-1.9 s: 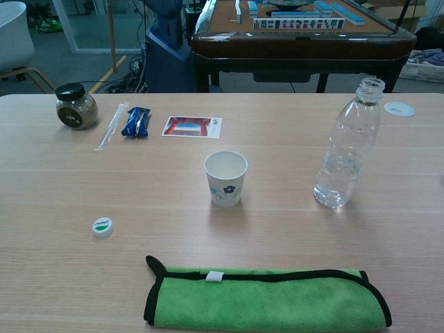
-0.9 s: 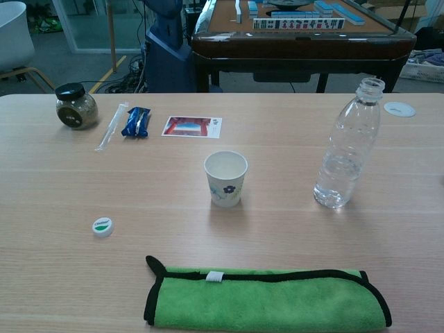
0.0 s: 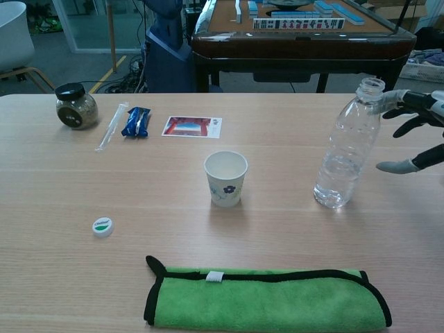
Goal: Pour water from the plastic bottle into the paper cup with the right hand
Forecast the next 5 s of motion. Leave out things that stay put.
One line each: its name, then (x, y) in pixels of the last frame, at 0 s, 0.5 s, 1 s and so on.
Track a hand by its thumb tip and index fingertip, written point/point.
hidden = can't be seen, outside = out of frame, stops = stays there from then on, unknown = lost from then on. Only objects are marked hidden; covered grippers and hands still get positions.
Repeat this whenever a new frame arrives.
clear plastic water bottle: (348, 148) (345, 146) (337, 148) (329, 150) (325, 151) (325, 148) (327, 139) (331, 129) (333, 125) (321, 119) (318, 119)
right robot hand: (377, 166)/(368, 111) (351, 175)/(340, 119) (333, 180)/(321, 122) (321, 188)/(308, 131) (315, 191)/(303, 141) (313, 187)/(305, 144) (315, 179)/(309, 136) (327, 170)/(316, 129) (337, 162)/(319, 122) (331, 154)/(310, 113) (332, 152)/(309, 111)

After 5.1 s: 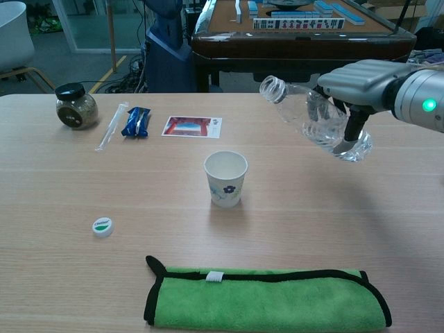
clear plastic water bottle: (318, 119) (314, 123) (311, 128) (308, 132) (308, 136) (306, 138) (305, 137) (302, 135) (300, 134) (298, 133) (296, 134)
right robot hand: (333, 152)/(309, 111) (332, 151)/(306, 114) (331, 153)/(302, 117) (331, 154)/(299, 120) (333, 155)/(299, 123) (334, 155)/(298, 124) (335, 153)/(297, 122) (334, 150)/(295, 120) (335, 147)/(295, 118) stops

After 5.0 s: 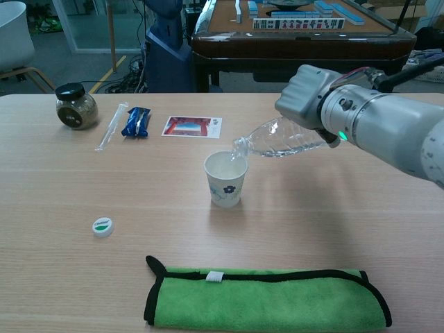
clear plastic water bottle: (296, 134) (298, 138) (295, 139) (299, 129) (318, 131) (325, 135) (324, 132) (326, 139) stops
right robot hand: (332, 146)/(291, 117) (327, 156)/(291, 123) (312, 165)/(290, 129) (305, 164)/(291, 127) (314, 170)/(306, 134) (314, 172)/(311, 137) (312, 169)/(309, 135) (314, 176)/(309, 137) (325, 175)/(313, 128) (362, 162)/(345, 108) outside

